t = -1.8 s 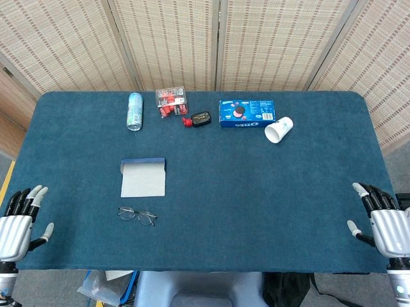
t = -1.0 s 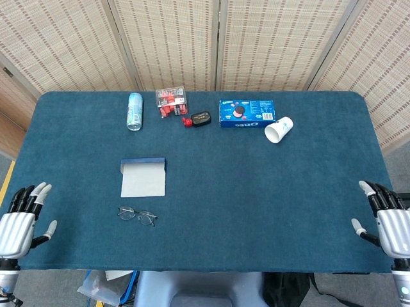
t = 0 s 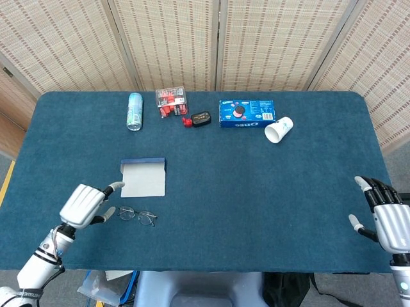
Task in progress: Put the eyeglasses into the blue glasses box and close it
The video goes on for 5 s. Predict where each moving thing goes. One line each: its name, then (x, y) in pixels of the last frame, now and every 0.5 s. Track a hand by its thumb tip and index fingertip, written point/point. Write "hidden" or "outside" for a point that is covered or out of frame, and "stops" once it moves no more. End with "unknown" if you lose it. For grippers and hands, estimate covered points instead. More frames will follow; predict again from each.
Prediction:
wire-rimmed eyeglasses: (137, 216) (137, 216) (137, 216) (137, 216) (137, 215) (137, 215) (137, 213) (142, 199) (145, 186) (146, 177) (147, 173)
left robot hand: (114, 209)/(124, 184) (140, 216)/(151, 199) (140, 218)/(149, 204) (140, 218)/(146, 207) (140, 217)/(143, 209) (140, 215)/(142, 210) (139, 212)/(141, 208) (144, 200)/(145, 195) (146, 189)/(149, 183) (148, 180)/(151, 173) (147, 175)/(151, 160)
right robot hand: (351, 216)/(356, 178) (352, 216)/(358, 178) (354, 217)/(359, 178) (355, 217)/(361, 179) (355, 218)/(362, 180) (357, 218)/(364, 180) (358, 218)/(366, 180) (359, 219)/(367, 181) (362, 220)/(371, 182) stops

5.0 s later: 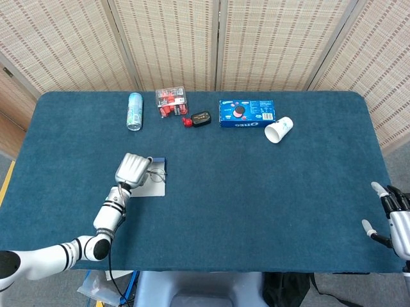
left robot hand: (147, 175)/(151, 160) (150, 182)/(160, 150) (165, 178)/(175, 146) (167, 178)/(176, 146) (163, 174)/(170, 144) (156, 173)/(162, 143) (148, 173)/(155, 143) (142, 169)/(150, 139) (140, 168)/(147, 137) (137, 170)/(143, 143) (132, 170)/(137, 144)

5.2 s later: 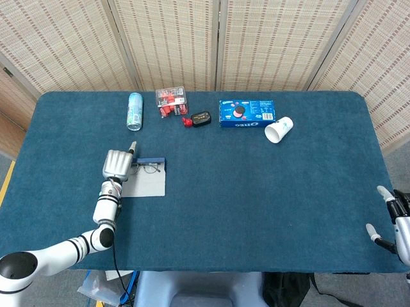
wire-rimmed eyeglasses: (142, 168) (142, 168) (142, 168) (142, 168) (142, 168) (142, 168) (143, 167) (144, 164) (147, 160) stops
blue glasses box with white lining: (143, 177) (143, 177) (143, 177) (143, 177) (143, 177) (143, 177) (143, 176) (144, 173) (147, 166) (148, 162) (149, 161)
left robot hand: (130, 169)/(135, 142) (131, 171)/(138, 141) (131, 182)/(137, 148) (134, 196)/(144, 164) (132, 199)/(143, 168) (131, 198)/(142, 167) (131, 197)/(141, 166) (131, 193)/(140, 161) (132, 182)/(137, 149) (141, 175)/(143, 153) (145, 172)/(146, 157)

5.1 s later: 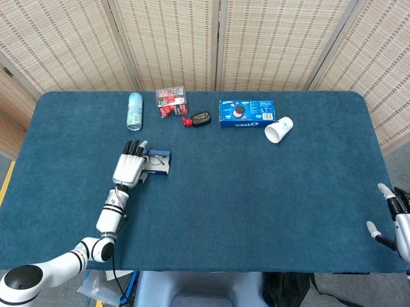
wire-rimmed eyeglasses: (148, 159) (145, 161) (133, 175) (123, 184) hidden hidden hidden hidden hidden hidden hidden
blue glasses box with white lining: (149, 161) (145, 165) (135, 177) (125, 185) (124, 181) (122, 180) stops
left robot hand: (146, 172)/(147, 158) (140, 179)/(142, 163) (124, 190)/(130, 172) (116, 196)/(120, 182) (118, 183)/(123, 169) (117, 176)/(125, 156) (115, 180)/(125, 155) (116, 185)/(127, 161) (121, 183)/(131, 163) (118, 183)/(125, 160) (99, 186)/(99, 153)
right robot hand: (368, 222)/(379, 184) (366, 222)/(377, 185) (362, 224)/(372, 186) (358, 226)/(367, 188) (359, 227)/(369, 188) (361, 227)/(371, 189) (361, 227)/(371, 189) (362, 227)/(372, 189) (364, 227)/(374, 189) (364, 226)/(374, 188) (361, 225)/(370, 186)

